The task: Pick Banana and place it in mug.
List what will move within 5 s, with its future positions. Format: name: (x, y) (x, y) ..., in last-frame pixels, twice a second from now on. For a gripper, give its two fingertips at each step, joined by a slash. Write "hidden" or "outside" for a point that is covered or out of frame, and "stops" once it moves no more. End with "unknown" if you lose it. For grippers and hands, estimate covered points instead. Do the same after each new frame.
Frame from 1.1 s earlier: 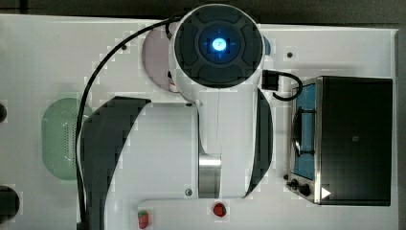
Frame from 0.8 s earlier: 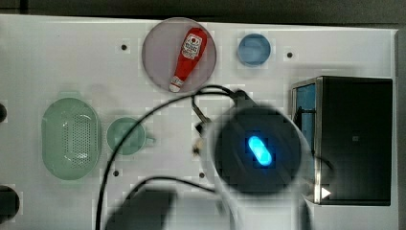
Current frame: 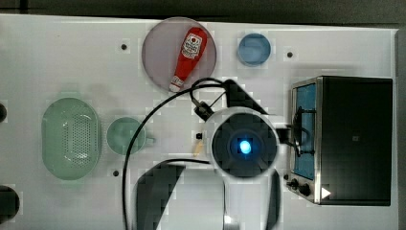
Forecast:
yellow peeled banana: (207, 139) hidden hidden hidden hidden hidden (221, 143) (223, 144) hidden (110, 160) (93, 161)
gripper: (236, 143)/(208, 117) (227, 149)/(200, 140) (229, 139)/(202, 135) (229, 146)/(204, 143) (222, 137)/(207, 135) (222, 133)/(211, 132) (233, 144)/(220, 141) (239, 142)/(219, 139) (179, 153)/(161, 148) (111, 152)/(95, 147) (105, 157)/(92, 151)

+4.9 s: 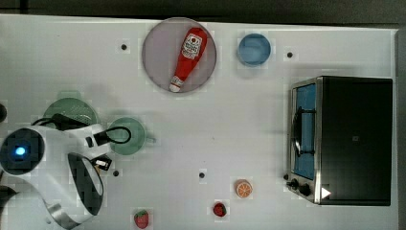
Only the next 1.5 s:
yellow peeled banana: (93, 161) hidden hidden (139, 188)
gripper: (102, 158)/(89, 153) (126, 159)/(111, 151) (128, 157)/(102, 143) (138, 159)/(110, 142)

